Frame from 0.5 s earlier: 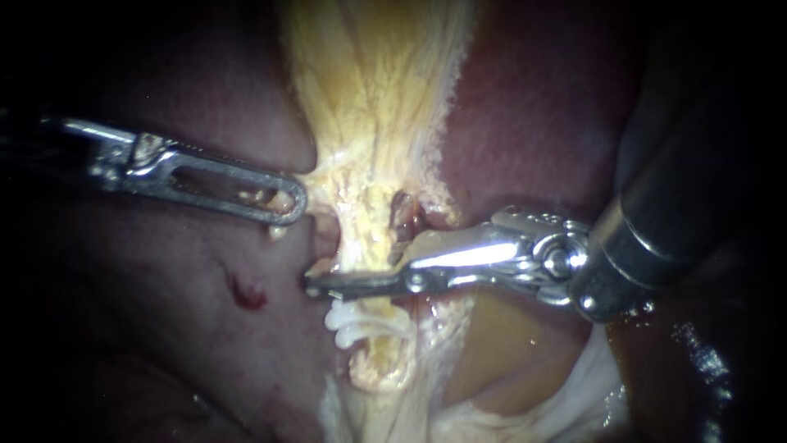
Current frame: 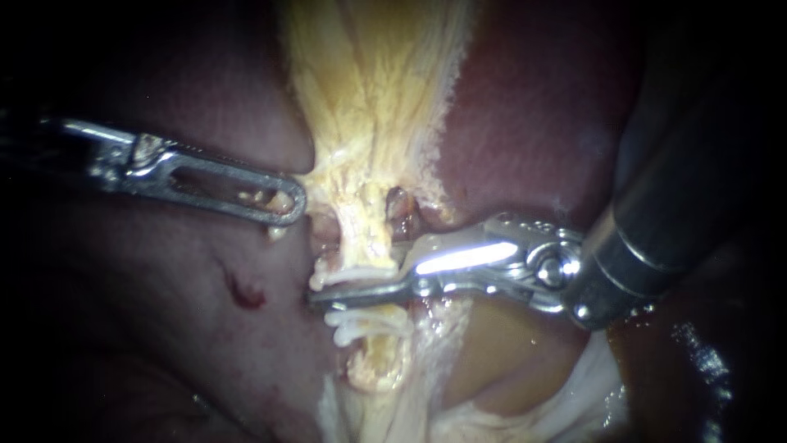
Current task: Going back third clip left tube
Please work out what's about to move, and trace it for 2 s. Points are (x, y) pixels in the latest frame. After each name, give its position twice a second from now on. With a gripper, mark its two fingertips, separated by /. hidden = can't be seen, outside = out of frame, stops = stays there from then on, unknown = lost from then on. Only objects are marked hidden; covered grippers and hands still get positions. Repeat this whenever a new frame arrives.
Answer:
left gripper: (304, 204)/(301, 198) (304, 204)/(301, 198) (303, 206)/(300, 199) (312, 207)/(309, 201) (321, 209)/(318, 202)
right gripper: (309, 299)/(322, 258) (314, 304)/(332, 242) (395, 306)/(396, 237) (435, 295)/(435, 221) (475, 284)/(475, 206)

